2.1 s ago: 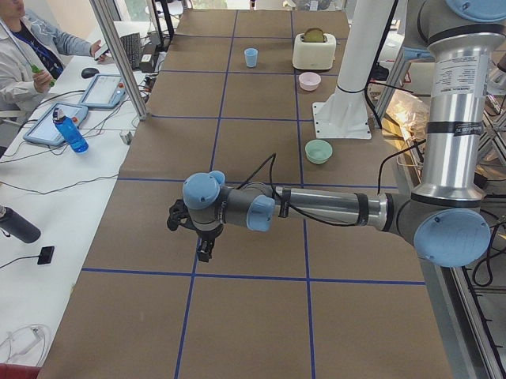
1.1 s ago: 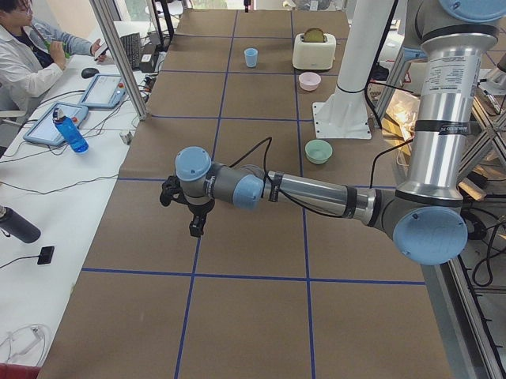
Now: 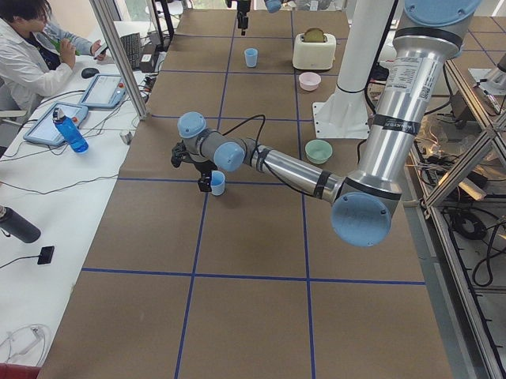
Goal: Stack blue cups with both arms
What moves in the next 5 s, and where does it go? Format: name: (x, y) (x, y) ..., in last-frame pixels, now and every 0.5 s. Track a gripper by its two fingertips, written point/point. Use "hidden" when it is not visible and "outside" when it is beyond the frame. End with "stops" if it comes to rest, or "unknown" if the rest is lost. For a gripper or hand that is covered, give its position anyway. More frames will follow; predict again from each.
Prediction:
light blue cup: (217, 183) (217, 183) (217, 183) (220, 182) (222, 181) (221, 172) (219, 160) (218, 149) (220, 136) (227, 126) (238, 119)
left gripper: (203, 191)/(206, 188) (206, 192)/(209, 189) (208, 193)/(212, 190) (211, 191)/(215, 188) (214, 188)/(217, 185) (215, 178)/(218, 175) (215, 166)/(217, 164) (214, 154)/(217, 152) (219, 141)/(221, 139) (227, 130)/(228, 128) (238, 122)/(240, 120)
right gripper: (242, 36)/(244, 34) (245, 40)/(248, 38) (248, 44)/(251, 43) (250, 48)/(253, 46) (252, 53)/(254, 50) (252, 53)/(254, 51) (252, 52)/(253, 50) (251, 51)/(252, 50) (247, 49)/(248, 48) (243, 48)/(245, 46) (240, 47)/(242, 46)

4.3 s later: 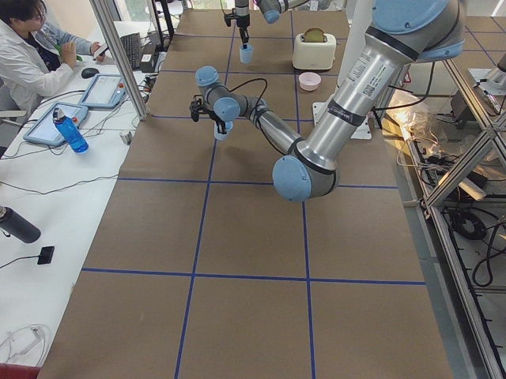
light blue cup: (222, 130) (233, 122) (244, 115) (254, 108) (255, 110) (256, 111) (256, 112) hidden hidden hidden hidden
light blue cup: (246, 54) hidden hidden hidden hidden hidden (241, 67) (246, 82) (250, 90) (253, 95) (254, 100)
left gripper: (222, 133)/(224, 131) (233, 125)/(235, 123) (244, 117)/(246, 116) (253, 111)/(255, 109) (250, 114)/(252, 113) (246, 118)/(249, 116) (240, 125)/(244, 123) (226, 140)/(230, 139) (220, 149)/(224, 148) (219, 153)/(224, 152) (219, 154)/(224, 153)
right gripper: (244, 48)/(246, 47) (241, 48)/(243, 46) (238, 47)/(240, 45) (236, 47)/(237, 45) (237, 50)/(238, 49) (237, 54)/(239, 52) (239, 60)/(241, 59) (245, 75)/(246, 73) (248, 84)/(250, 82) (251, 88)/(253, 86) (253, 90)/(255, 88)

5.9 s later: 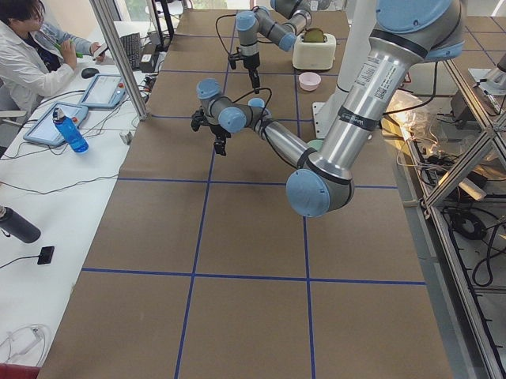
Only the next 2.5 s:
left gripper: (219, 155)/(224, 153) (211, 157)/(215, 155) (199, 176)/(205, 175) (185, 207)/(192, 206) (175, 235)/(183, 234) (175, 252)/(183, 250)
right gripper: (255, 93)/(259, 92) (243, 76)/(246, 74) (234, 54)/(236, 53) (226, 30)/(228, 29) (221, 12)/(223, 11) outside

